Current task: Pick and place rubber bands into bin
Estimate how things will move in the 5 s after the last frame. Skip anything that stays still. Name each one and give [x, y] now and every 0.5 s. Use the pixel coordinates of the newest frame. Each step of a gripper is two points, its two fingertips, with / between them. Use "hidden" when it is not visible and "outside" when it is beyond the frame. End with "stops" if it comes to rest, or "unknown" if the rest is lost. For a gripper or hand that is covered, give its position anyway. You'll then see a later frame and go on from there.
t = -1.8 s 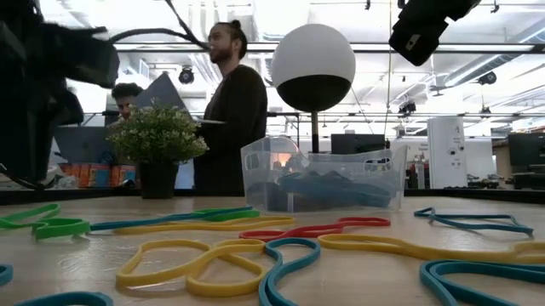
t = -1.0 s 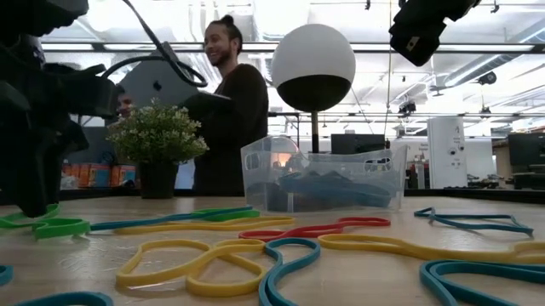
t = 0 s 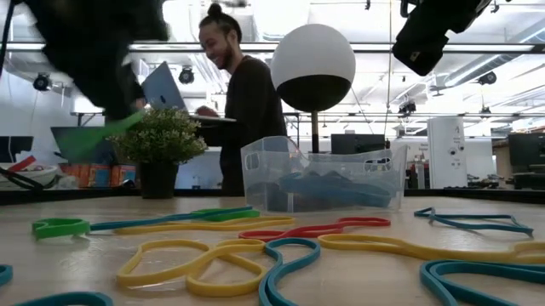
green rubber band: [98, 136] [234, 78] [279, 117] [295, 157] [298, 174] stops
robot's left gripper: [139, 121]/[139, 121] [259, 56]/[259, 56] [287, 106]/[287, 106] [287, 117]/[291, 114] [281, 89]/[283, 79] [264, 13]/outside outside outside outside stops
robot's right gripper: [398, 42]/[395, 49] [397, 45]/[393, 52] [398, 48]/[395, 55] [398, 48]/[395, 55] [443, 27]/[436, 36] [481, 101]/[474, 106] [490, 179]/[482, 180] [496, 194]/[490, 195] [505, 203]/[499, 204] [508, 203]/[500, 205] [515, 204]/[506, 207]

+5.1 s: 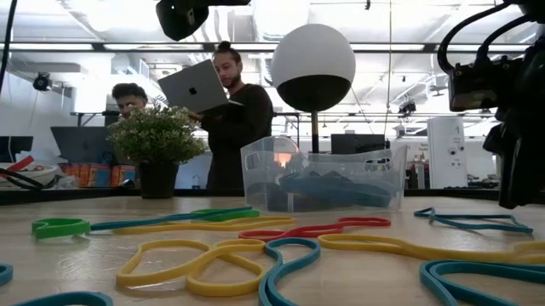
blue rubber band: [473, 222] [473, 222] [473, 222] [473, 222] [476, 221] [486, 223] [488, 210] [467, 152] [408, 85] [341, 85] [328, 112]
robot's left gripper: outside outside [245, 0]/outside [243, 3]/outside [242, 0]/outside outside outside outside [242, 6]/outside [228, 26]/[228, 9] [223, 30]/[222, 14]
robot's right gripper: [519, 204]/[509, 208] [517, 205]/[515, 210] [508, 212]/[518, 220] [506, 232]/[518, 233] [528, 241]/[532, 239] [542, 213]/[542, 213] outside [468, 71]/[468, 71] [386, 28]/[386, 28] [343, 40]/[343, 40] [325, 70]/[325, 70]

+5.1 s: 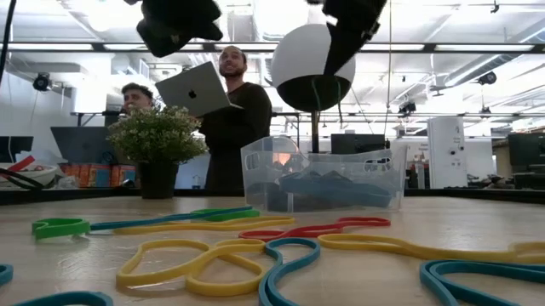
blue rubber band: [328, 118] [339, 142] [338, 165] [336, 177] stops
green rubber band: [61, 228] [61, 228] [61, 228] [61, 228] [61, 228] [61, 228] [62, 227] [63, 221] [103, 150] [205, 60] [266, 94]
robot's left gripper: [218, 33]/[217, 17] [205, 40]/[203, 24] [197, 44]/[193, 31] [172, 62]/[167, 48] [100, 113]/[88, 103] [71, 181]/[54, 176] [73, 224]/[57, 225] [59, 235]/[58, 236] [88, 123]/[88, 123] [198, 51]/[198, 51] [270, 89]/[270, 89]
robot's right gripper: [327, 79]/[327, 79] [336, 114]/[336, 114] [319, 132]/[320, 132] [345, 58]/[339, 68] outside outside outside outside outside outside outside/[508, 5]

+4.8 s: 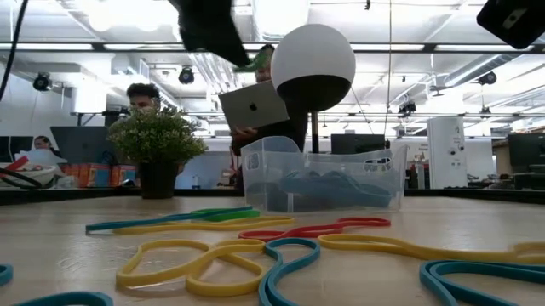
green rubber band: [254, 63] [284, 140] [296, 176] stops
red rubber band: hidden hidden hidden hidden hidden hidden hidden hidden [502, 133] [383, 57] [327, 84]
robot's left gripper: [247, 65]/[247, 65] [277, 124]/[277, 124] [278, 116]/[280, 114] [262, 27]/[265, 20] outside outside outside outside outside [108, 51]/[101, 38] [47, 87]/[36, 75]
robot's right gripper: outside/[509, 2] outside/[496, 7] [523, 24]/[513, 34] outside outside outside outside outside [478, 64]/[477, 64] outside [332, 45]/[332, 45]

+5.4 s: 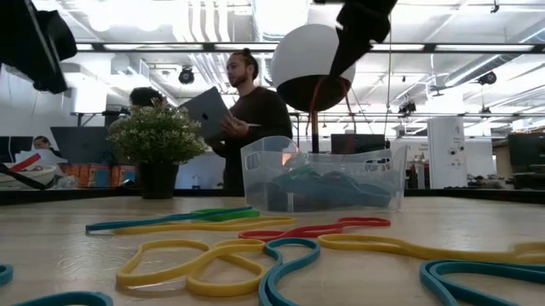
red rubber band: [330, 119] [347, 150] [342, 176] stops
robot's left gripper: [60, 82]/[51, 70] [79, 78]/[72, 67] [80, 78]/[74, 67] [21, 87]/[3, 73] outside outside outside outside outside outside outside
robot's right gripper: [332, 79]/[332, 79] [346, 120]/[346, 120] [343, 133]/[343, 134] [336, 111]/[332, 114] [350, 72]/[340, 79] [372, 52]/[360, 62] [372, 48]/[362, 57] [367, 44]/[358, 53] [366, 44]/[358, 53] [378, 49]/[371, 56] [435, 71]/[426, 77]

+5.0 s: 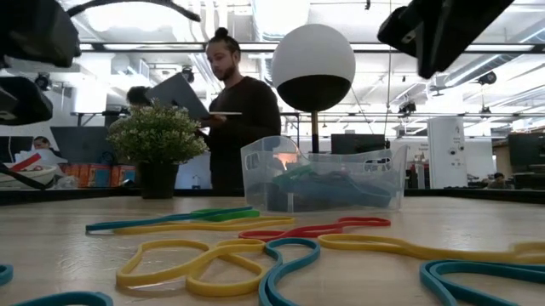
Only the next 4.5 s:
green rubber band: hidden [15, 184] [126, 129] [232, 88] [272, 125] [301, 150] [310, 162] [313, 171] stops
robot's left gripper: outside outside [101, 82]/[101, 82] [230, 70]/[230, 70] [282, 81]/[282, 81] [294, 143]/[294, 143] [298, 129]/[302, 127] [259, 62]/[261, 54] outside [190, 9]/outside
robot's right gripper: [435, 71]/[426, 77] [474, 61]/[461, 68] [477, 47]/[466, 55] [508, 58]/[497, 65] [539, 99]/[525, 105] outside/[535, 135] outside outside outside outside

